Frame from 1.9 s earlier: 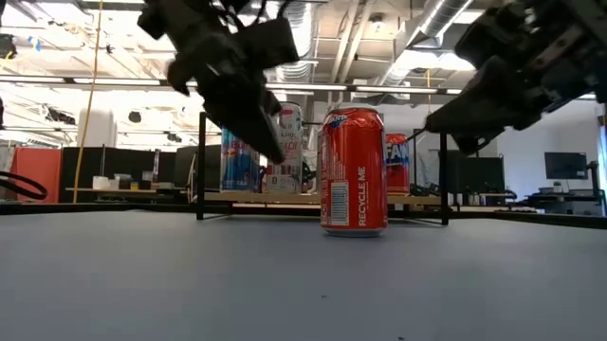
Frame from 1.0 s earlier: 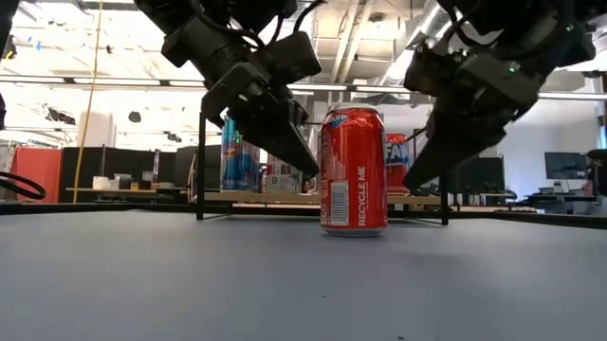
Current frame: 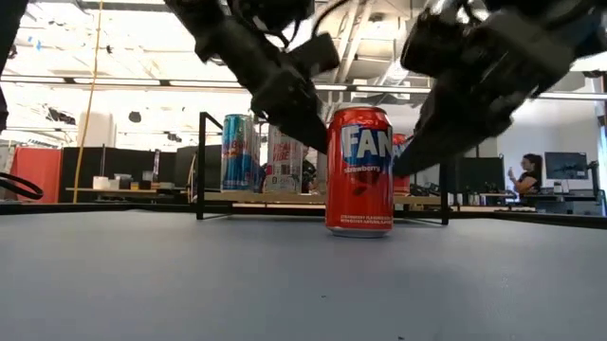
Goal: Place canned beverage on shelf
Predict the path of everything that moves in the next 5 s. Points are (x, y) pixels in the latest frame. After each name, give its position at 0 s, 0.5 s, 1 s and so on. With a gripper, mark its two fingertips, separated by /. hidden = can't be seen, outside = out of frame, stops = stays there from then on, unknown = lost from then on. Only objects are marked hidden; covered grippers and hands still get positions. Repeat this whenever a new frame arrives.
red Fanta can: (359, 170) (359, 170) (359, 170) (359, 170) (368, 160) (377, 150) (399, 135) (426, 175) stops
robot's left gripper: (342, 166)/(342, 166) (316, 95)/(316, 95) (314, 69)/(312, 61) (344, 96)/(344, 80) (367, 140)/(374, 132) (372, 140)/(377, 134) (394, 105)/(400, 98) (433, 134)/(438, 131) (438, 134)/(446, 130) (361, 66)/(365, 51) (240, 40)/(232, 8)
robot's right gripper: (388, 175)/(388, 175) (453, 118)/(453, 118) (507, 112)/(507, 112) (510, 105)/(510, 105) (503, 98)/(503, 98) (501, 90)/(501, 90) (498, 85)/(498, 85) (484, 106)/(484, 106) (489, 102)/(489, 102) (485, 99)/(485, 99) (449, 75)/(446, 81)

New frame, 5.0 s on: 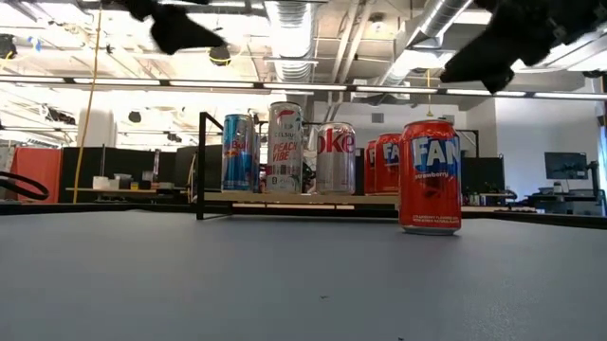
red Fanta can: (430, 177) (430, 177) (430, 177) (430, 177) (430, 177) (430, 177) (431, 177) (427, 165) (396, 124) (391, 130) (392, 150)
robot's left gripper: (240, 40)/(232, 8) (175, 60)/(156, 25) (160, 81)/(137, 50) (159, 93)/(136, 67) stops
robot's right gripper: (449, 75)/(446, 81) (438, 56)/(430, 83) (427, 67)/(420, 91) (427, 64)/(419, 88) (417, 91)/(414, 109) (416, 116)/(413, 128) (422, 136)/(418, 144) (421, 134)/(419, 143) (389, 75)/(394, 88) (377, 100)/(388, 107) (379, 116)/(391, 121)

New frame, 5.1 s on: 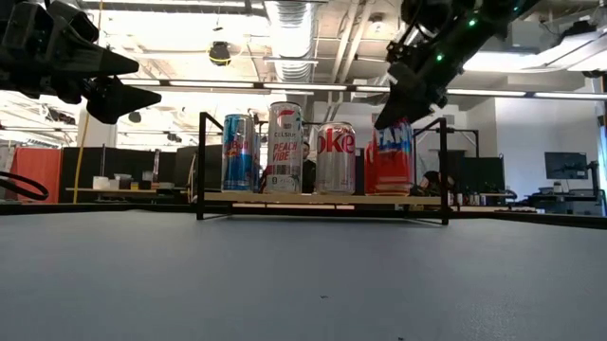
robot's right gripper: (378, 122)/(391, 125) (376, 135)/(390, 136) (382, 141)/(398, 141) (383, 138)/(400, 137) (383, 118)/(396, 116) (371, 89)/(377, 93) (375, 122)/(375, 122) (377, 121)/(377, 121) (410, 24)/(410, 24) (488, 9)/(488, 9) (458, 100)/(458, 100)

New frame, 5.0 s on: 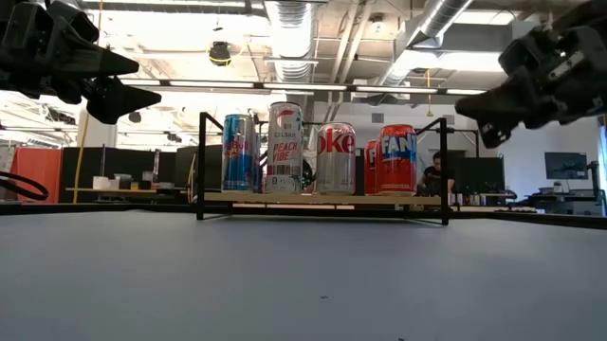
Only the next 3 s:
robot's right gripper: (458, 100)/(458, 100) (455, 99)/(455, 99) (458, 122)/(458, 122) (468, 152)/(468, 152) (470, 158)/(470, 158) stops

